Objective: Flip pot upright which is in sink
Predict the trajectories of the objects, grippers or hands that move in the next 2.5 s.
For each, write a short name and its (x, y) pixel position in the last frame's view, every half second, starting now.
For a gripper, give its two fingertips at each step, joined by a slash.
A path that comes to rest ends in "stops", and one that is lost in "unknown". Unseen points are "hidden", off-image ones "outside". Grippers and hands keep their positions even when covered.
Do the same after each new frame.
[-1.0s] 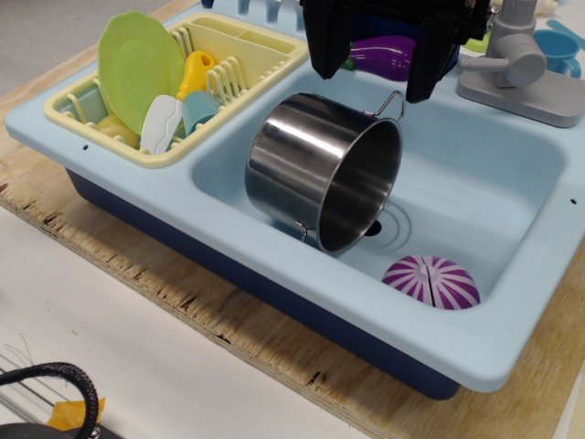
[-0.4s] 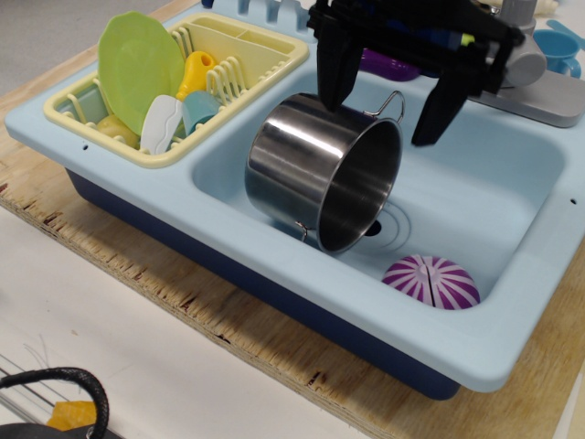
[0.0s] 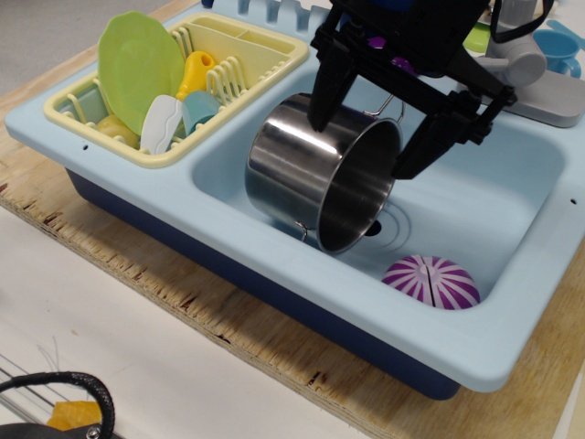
stainless steel pot: (324, 172) (320, 173) (304, 179) (311, 175) (345, 168) (377, 162)
black robot gripper: (317, 130)/(399, 177) (326, 118)/(397, 172) (318, 109)/(382, 157) (286, 114)/(341, 154) (279, 93)/(312, 114) (279, 71)/(292, 75)

